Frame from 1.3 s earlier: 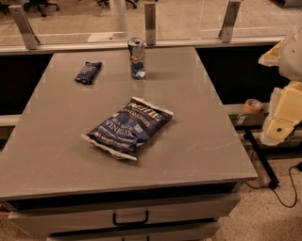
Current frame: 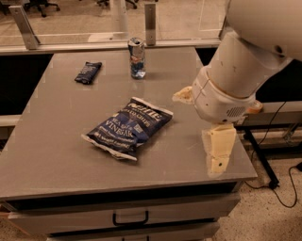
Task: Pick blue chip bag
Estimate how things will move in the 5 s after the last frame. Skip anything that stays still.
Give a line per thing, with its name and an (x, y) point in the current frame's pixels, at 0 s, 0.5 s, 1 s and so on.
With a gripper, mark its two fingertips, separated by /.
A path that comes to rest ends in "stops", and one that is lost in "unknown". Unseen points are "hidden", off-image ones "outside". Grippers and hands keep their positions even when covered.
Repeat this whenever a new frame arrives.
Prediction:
blue chip bag: (129, 128) (129, 128) (129, 128) (129, 128) (126, 125) (124, 124) (125, 128) (123, 124) stops
robot gripper with yellow fingers: (174, 98)/(215, 174) (163, 95)/(205, 169) (135, 86)/(179, 154) (115, 90)/(153, 145) (107, 104)/(134, 139) (103, 111)/(125, 137) (94, 98)/(132, 141) (107, 100)/(123, 118) (113, 97)/(118, 104) (112, 97)/(116, 100) (113, 104)/(117, 107)

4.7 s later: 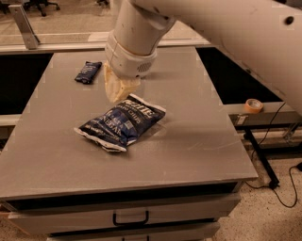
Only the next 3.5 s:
blue chip bag: (122, 123) (122, 123) (122, 123) (122, 123) (119, 121) (121, 118) (126, 112) (130, 104)
robot gripper with yellow fingers: (111, 100)/(115, 103) (111, 100)/(123, 113) (105, 86)/(143, 132) (105, 94)/(141, 137) (111, 109)/(134, 134) (118, 113)/(130, 125) (127, 108)/(133, 113) (134, 99)/(139, 104)

